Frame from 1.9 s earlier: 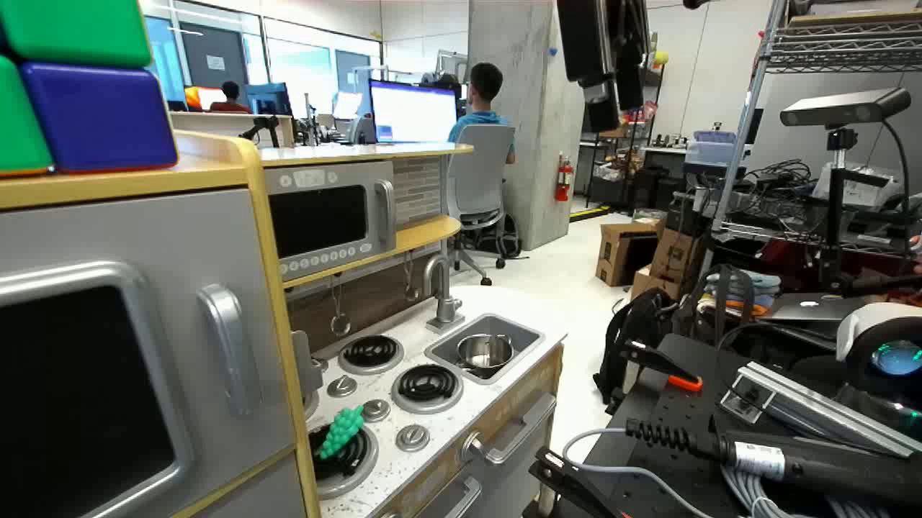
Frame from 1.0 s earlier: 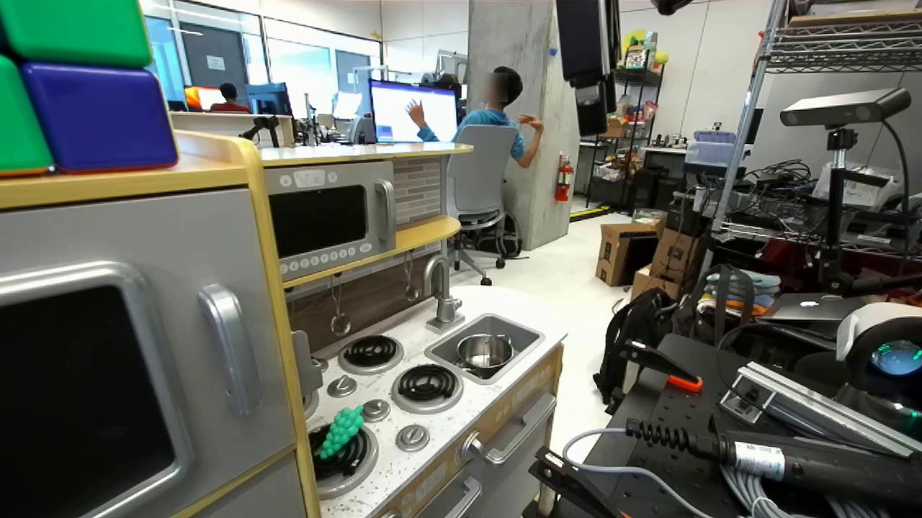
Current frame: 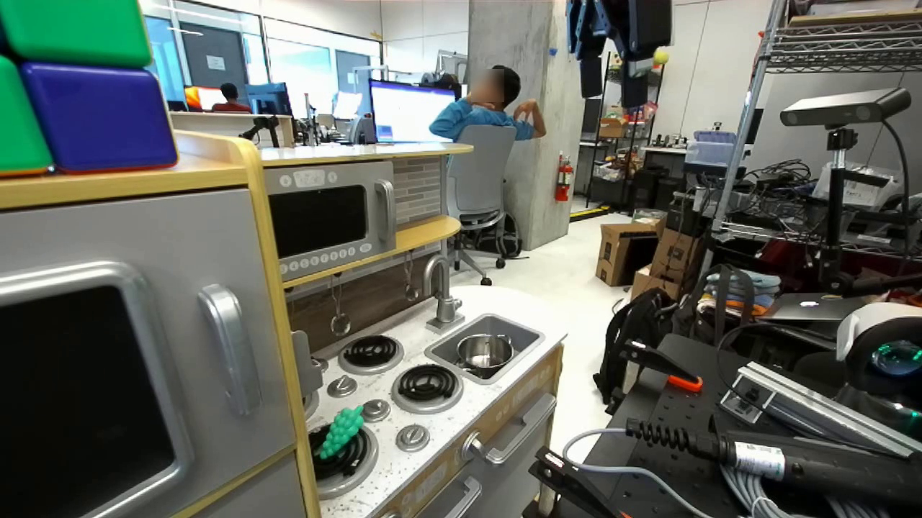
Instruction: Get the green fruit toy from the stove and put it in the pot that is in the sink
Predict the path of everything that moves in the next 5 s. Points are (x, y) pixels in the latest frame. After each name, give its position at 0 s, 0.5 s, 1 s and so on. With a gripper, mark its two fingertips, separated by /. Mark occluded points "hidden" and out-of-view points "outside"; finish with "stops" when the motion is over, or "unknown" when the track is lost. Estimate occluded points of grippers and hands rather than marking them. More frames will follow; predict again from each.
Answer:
gripper: (594, 95)/(632, 104) (526, 152)/(539, 172) (508, 223)/(511, 249) (490, 244)/(490, 272) (488, 257)/(486, 288) (494, 253)/(500, 284) (491, 253)/(518, 280) (479, 260)/(507, 289) (438, 251)/(463, 286) (341, 296)/(363, 342) (320, 319)/(343, 359)

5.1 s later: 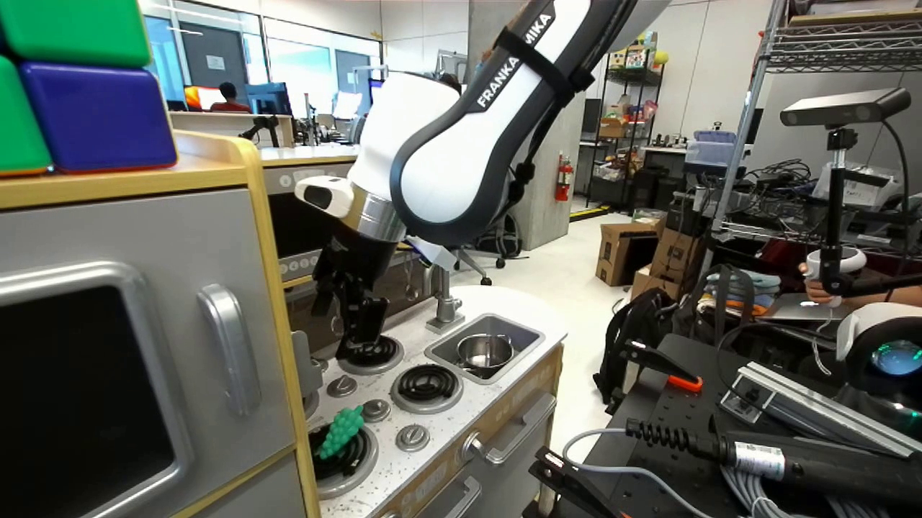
green toy grapes: (340, 432) (340, 432) (340, 432) (340, 432) (340, 432) (342, 421) (409, 371) (510, 331) (532, 313) (511, 305) (494, 317)
gripper: (320, 316)/(343, 355) (331, 335)/(354, 374) (347, 363)/(372, 399) (339, 378)/(361, 415) (337, 404)/(355, 440) (341, 415)/(350, 436) (399, 365)/(403, 385) (521, 326)/(521, 342) (552, 305)/(546, 318) (514, 291)/(506, 303) (500, 315)/(492, 328)

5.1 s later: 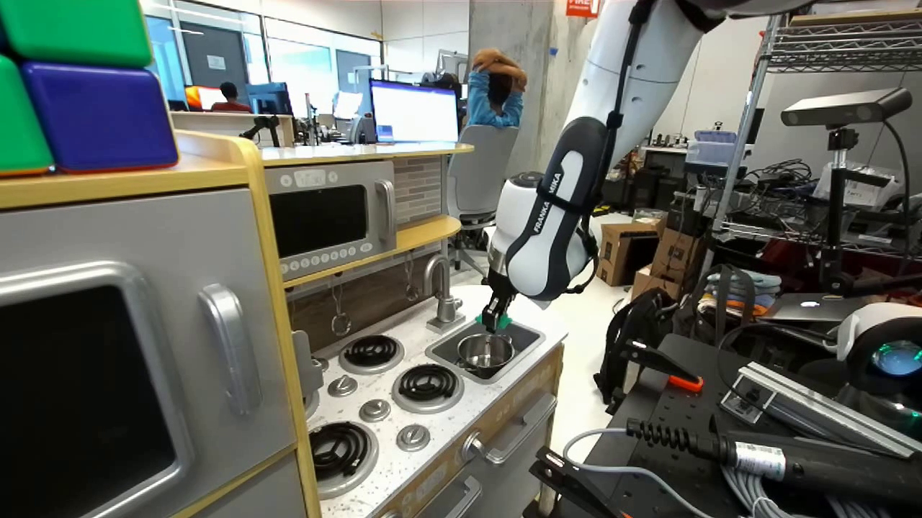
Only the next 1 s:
green toy grapes: (493, 321) (490, 335) (488, 354)
gripper: (499, 317)/(491, 330) (494, 331)/(485, 344) (489, 331)/(476, 350)

